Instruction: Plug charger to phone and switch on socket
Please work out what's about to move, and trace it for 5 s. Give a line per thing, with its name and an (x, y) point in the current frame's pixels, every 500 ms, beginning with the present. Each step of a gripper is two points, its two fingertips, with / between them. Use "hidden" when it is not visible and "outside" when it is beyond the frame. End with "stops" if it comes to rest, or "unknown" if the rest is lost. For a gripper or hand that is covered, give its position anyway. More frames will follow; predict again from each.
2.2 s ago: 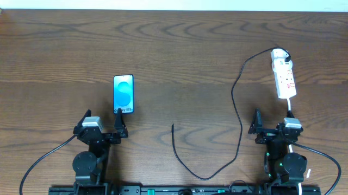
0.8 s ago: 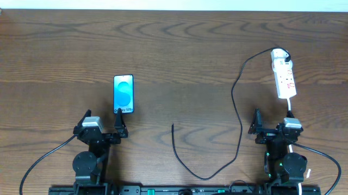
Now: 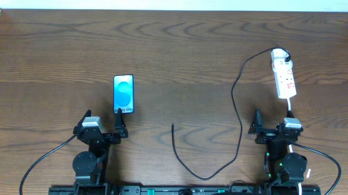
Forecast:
robot's left gripper: (91, 112)/(119, 110) (91, 112)/(119, 110) (91, 112)/(119, 110) (91, 112)/(119, 110) (91, 112)/(119, 110) (92, 113)/(120, 111) (90, 102)/(119, 100) (91, 90)/(120, 87) (91, 84)/(120, 81) (95, 83)/(123, 81) (98, 81)/(125, 78)

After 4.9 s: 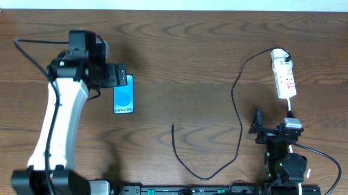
robot's left gripper: (96, 80)/(124, 77) (102, 84)/(129, 83) (108, 84)/(124, 83) (105, 82)/(132, 82) (106, 82)/(133, 82) (107, 87)/(133, 87) (110, 92)/(135, 92) (115, 92)/(133, 92) (111, 94)/(135, 94) (111, 90)/(135, 90) (112, 93)/(136, 93)

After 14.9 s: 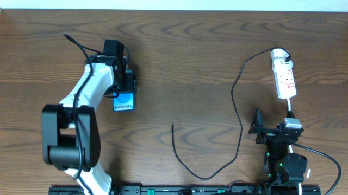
blue-screen phone: (123, 90) (140, 83) (152, 76) (164, 70) (171, 66) (170, 66) stops
robot's left gripper: (114, 90)/(132, 89) (134, 83)/(150, 78) (160, 74)/(167, 60) (168, 74)/(171, 56) (169, 73)/(171, 52) (169, 73)/(170, 52) stops

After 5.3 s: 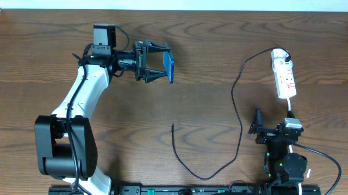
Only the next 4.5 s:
blue-screen phone: (169, 63) (166, 62) (161, 60) (153, 70) (144, 81) (141, 85) stops
robot's left gripper: (167, 70)/(169, 50) (165, 68)/(167, 49) (158, 67)/(162, 49) (147, 81)/(153, 64) (140, 89)/(148, 72) (135, 93)/(144, 77) stops
robot's right gripper: (258, 109)/(287, 112) (258, 109)/(287, 112) (258, 109)/(287, 112) (258, 109)/(287, 112) (258, 109)/(287, 112) (258, 109)/(287, 112) (254, 109)/(280, 111) (246, 108)/(265, 107) (230, 80)/(243, 82) (198, 76)/(209, 79)

